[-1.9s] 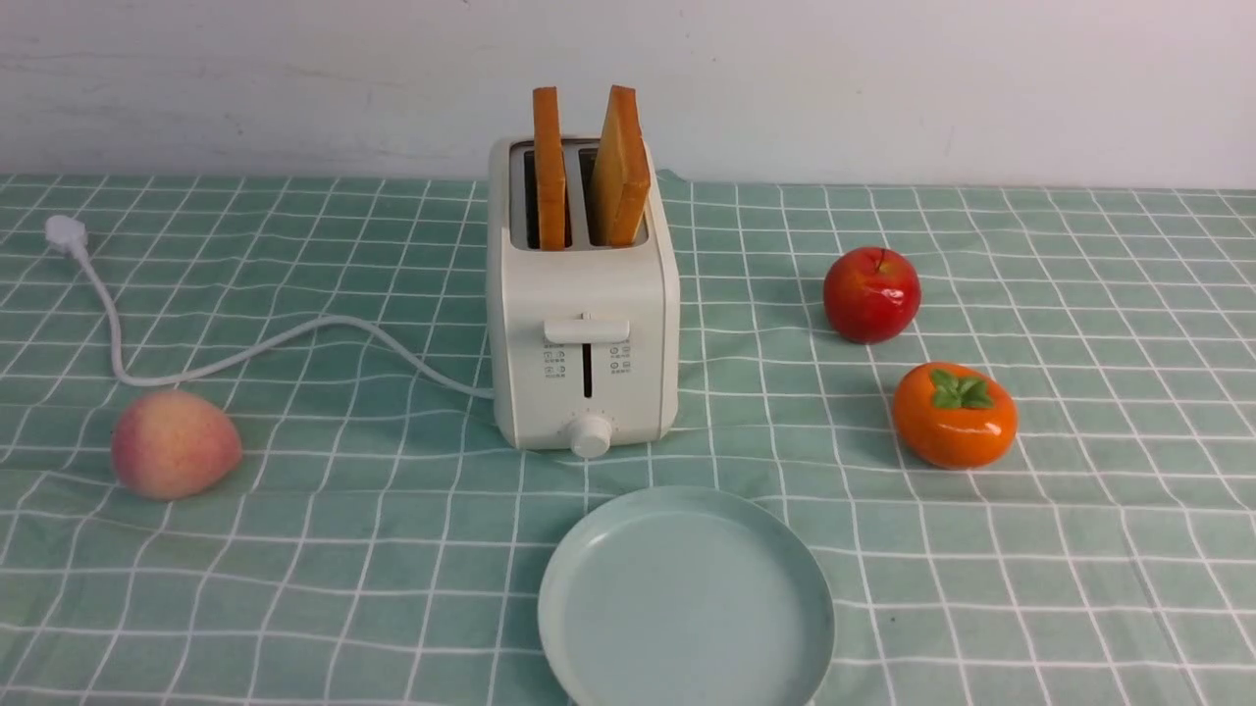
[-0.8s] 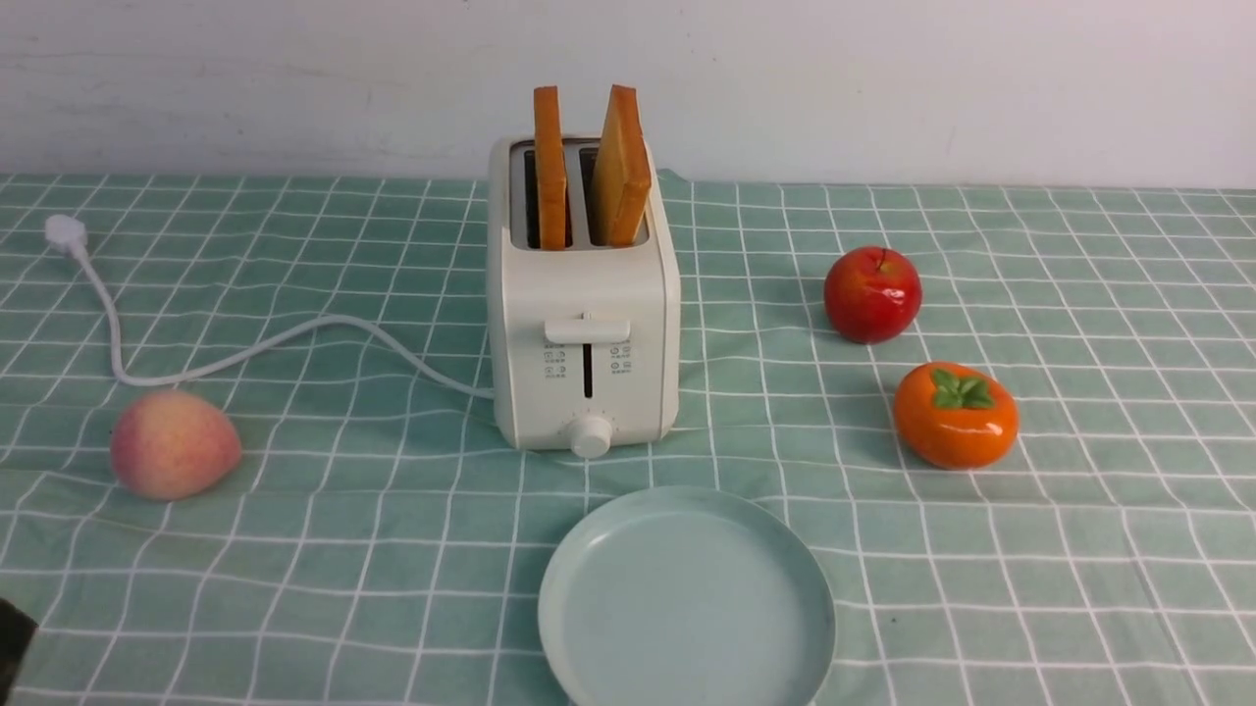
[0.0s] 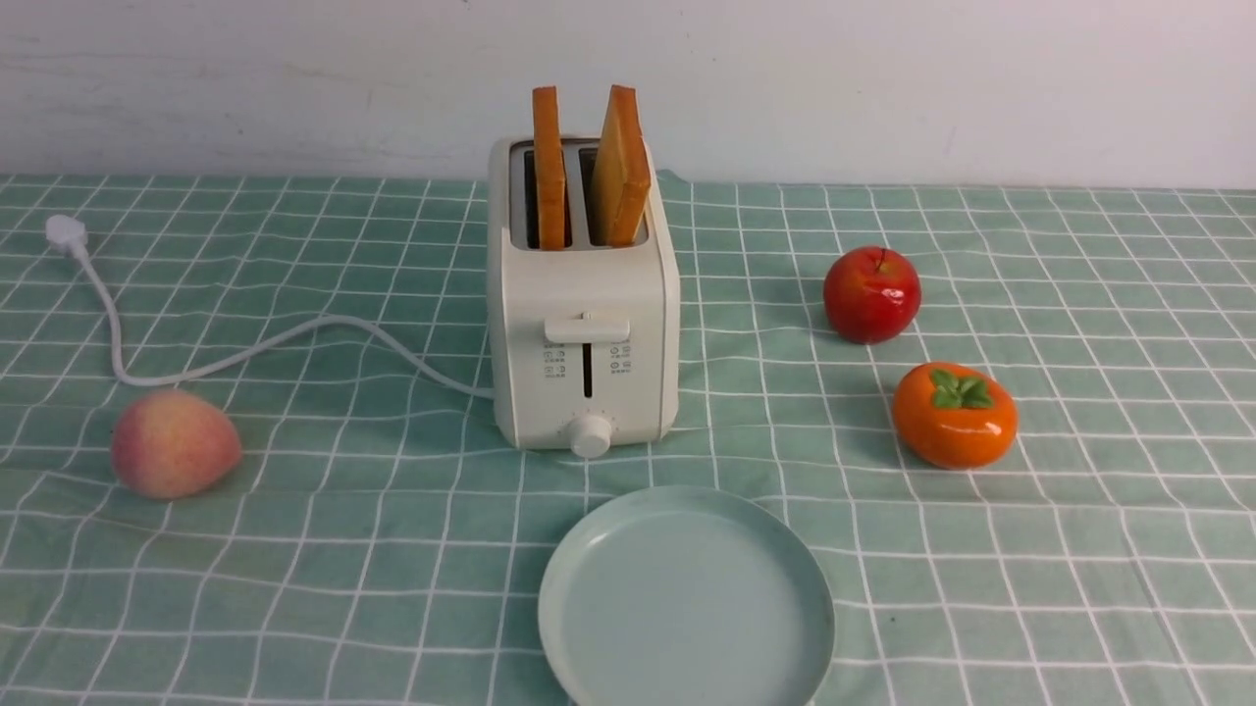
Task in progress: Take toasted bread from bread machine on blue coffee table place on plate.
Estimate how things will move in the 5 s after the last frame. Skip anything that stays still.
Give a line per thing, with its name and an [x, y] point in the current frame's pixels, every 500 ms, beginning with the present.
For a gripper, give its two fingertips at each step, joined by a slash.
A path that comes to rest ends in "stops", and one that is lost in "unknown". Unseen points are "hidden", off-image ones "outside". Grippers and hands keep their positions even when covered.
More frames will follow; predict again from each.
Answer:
toasted bread slice: [620, 175] [620, 175] [620, 175] [687, 79] [708, 208] [667, 528] [665, 559] [686, 594] stops
toasted bread slice: [549, 175] [549, 175] [549, 175] [549, 175] [549, 175] [549, 175] [549, 175] [549, 175] [544, 175] [530, 178] [567, 295]
robot's left gripper: outside [172, 443]/[221, 441] [166, 464]/[219, 462] [170, 465]/[224, 463] [180, 467]/[233, 464] [208, 466]/[259, 461] [221, 394]/[275, 385] [406, 68]/[468, 44] [484, 84]/[561, 67] [529, 187]/[557, 182] [377, 4]/[400, 4]
robot's right gripper: outside [880, 97]/[929, 102] [605, 159]/[663, 160] [644, 113]/[657, 114] outside [720, 487]/[732, 491] [698, 544]/[745, 545] [909, 363]/[1000, 325] [1152, 383]/outside [1154, 388]/outside [1157, 391]/outside

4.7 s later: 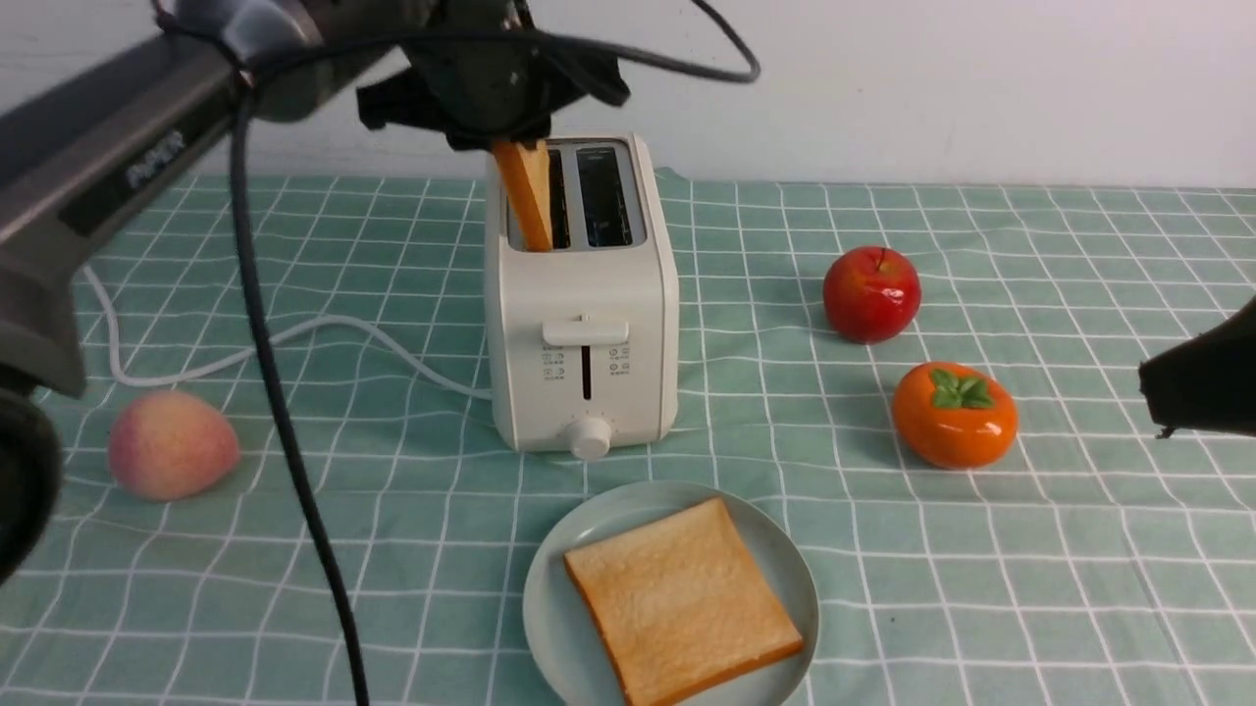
toasted bread slice: [524, 178] [595, 372] [667, 565] [628, 616] stops
robot's left gripper: [509, 132]/[527, 129] [525, 138]/[548, 135] [676, 549]/[708, 537] [358, 392]/[463, 375] [341, 342]/[341, 342] outside outside outside outside outside outside
robot's right gripper: [1155, 391]/outside [1157, 391]/outside [1157, 391]/outside [1196, 471]/[1253, 455] [1186, 638]/[1186, 638] outside outside outside outside outside outside

